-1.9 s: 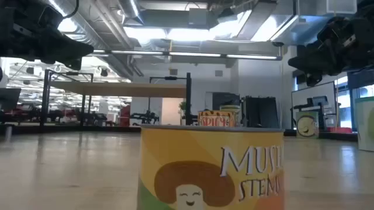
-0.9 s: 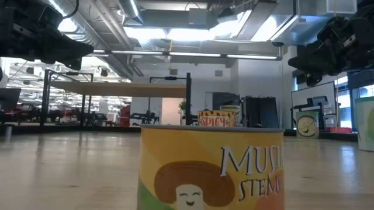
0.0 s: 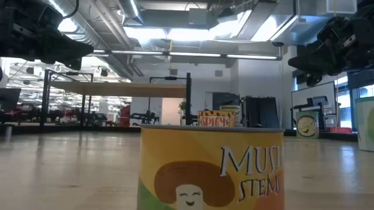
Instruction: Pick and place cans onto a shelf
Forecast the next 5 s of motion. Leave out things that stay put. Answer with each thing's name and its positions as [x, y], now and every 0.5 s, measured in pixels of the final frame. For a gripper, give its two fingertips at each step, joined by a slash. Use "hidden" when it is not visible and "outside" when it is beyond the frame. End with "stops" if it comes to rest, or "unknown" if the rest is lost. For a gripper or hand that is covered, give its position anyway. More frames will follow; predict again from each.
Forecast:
robot's left gripper: [91, 50]/[91, 50] [97, 54]/[97, 54] [98, 52]/[98, 52] [103, 18]/[103, 18] [125, 4]/[125, 4] [139, 8]/[139, 8] [139, 7]/[139, 7] [143, 7]/[145, 4] [147, 3]/outside [73, 22]/[71, 16] [23, 36]/[18, 32]
robot's right gripper: [288, 63]/[288, 64] [288, 63]/[288, 64] [288, 60]/[287, 61] [298, 25]/[298, 26] [301, 15]/[300, 16] [294, 7]/[294, 7] [293, 2]/[293, 3] [290, 0]/[290, 1] stops

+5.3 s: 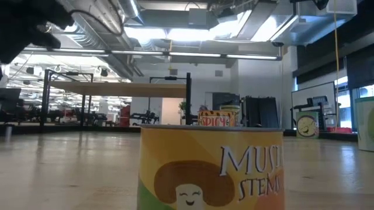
pink-orange patterned can: hidden hidden hidden hidden hidden [25, 54] [96, 10] [111, 18] [96, 39] [91, 58] [88, 64]
robot's left gripper: [0, 68]/outside outside outside outside outside [41, 48]/[41, 48] [96, 6]/[96, 6] [102, 16]/[102, 16] [86, 34]/[86, 34] [85, 52]/[85, 52] [83, 57]/[83, 57]

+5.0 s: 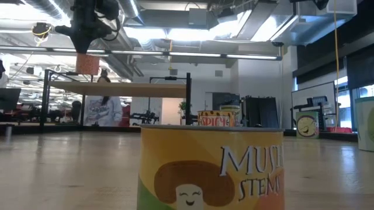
pink-orange patterned can: [88, 64] [86, 67] [84, 69] [82, 72] [79, 72] stops
robot's left gripper: [83, 57]/[83, 57] [85, 57]/[85, 57] [84, 57]/[84, 57] [74, 66]/[74, 66] [71, 66]/[71, 66] [68, 66]/[68, 66] [69, 67]/[71, 67] [73, 61]/[76, 61] [91, 39]/[91, 39] [69, 53]/[69, 53] [65, 59]/[65, 59]

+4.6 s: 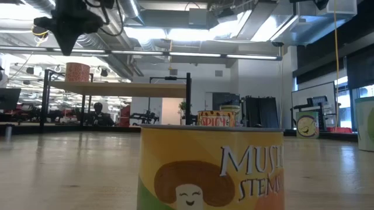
pink-orange patterned can: [77, 73] [77, 73] [77, 73] [83, 75] [91, 78] [95, 79] [95, 79] [94, 79] [90, 79] stops
robot's left gripper: [67, 56]/[67, 56] [65, 61]/[65, 61] [69, 67]/[69, 67] [74, 70]/[74, 70] [85, 79]/[85, 79] [86, 80]/[86, 80] [103, 70]/[103, 70] [100, 78]/[100, 78] [96, 77]/[96, 77] [99, 73]/[99, 73] [83, 67]/[83, 67]
robot's right gripper: [288, 1]/[288, 2] [288, 1]/[288, 2] [288, 1]/[288, 2] [288, 1]/[288, 2] [288, 2]/[287, 3] [285, 5]/[285, 5] [285, 7]/[285, 8] stops

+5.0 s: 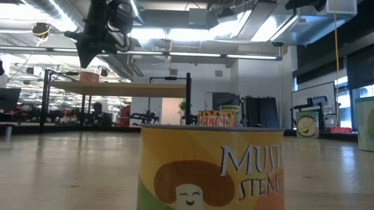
robot's left gripper: [83, 67]/[83, 67] [83, 69]/[83, 69] [90, 77]/[90, 77] [117, 59]/[117, 59] [138, 34]/[138, 33] [143, 25]/[143, 21] [190, 19]/[190, 15] [208, 80]/[207, 77] [219, 105]/[219, 103] [215, 115]/[215, 114] [215, 119]/[215, 118]
robot's right gripper: [285, 8]/[285, 9] [285, 8]/[285, 9] [285, 8]/[285, 9] [285, 9]/[285, 10] [288, 10]/[288, 11] [291, 5]/[291, 9] [291, 5]/[291, 8] [292, 0]/[291, 4] stops

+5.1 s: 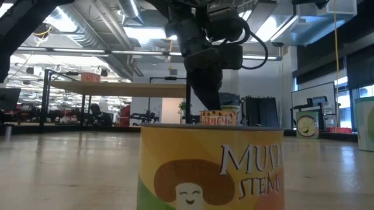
orange can labelled Spicy: [218, 126] [216, 92] [212, 22] [178, 28] [150, 33] [145, 37] [124, 44] [118, 64] [114, 76] [112, 80] [113, 80]
robot's left gripper: [214, 120]/[214, 120] [216, 81]/[216, 81] [197, 18]/[197, 18] [159, 15]/[159, 15] [142, 30]/[142, 30] [139, 33]/[139, 33] [120, 39]/[120, 39] [114, 61]/[114, 61] [109, 70]/[109, 70] [107, 74]/[107, 74] [108, 74]/[109, 74]

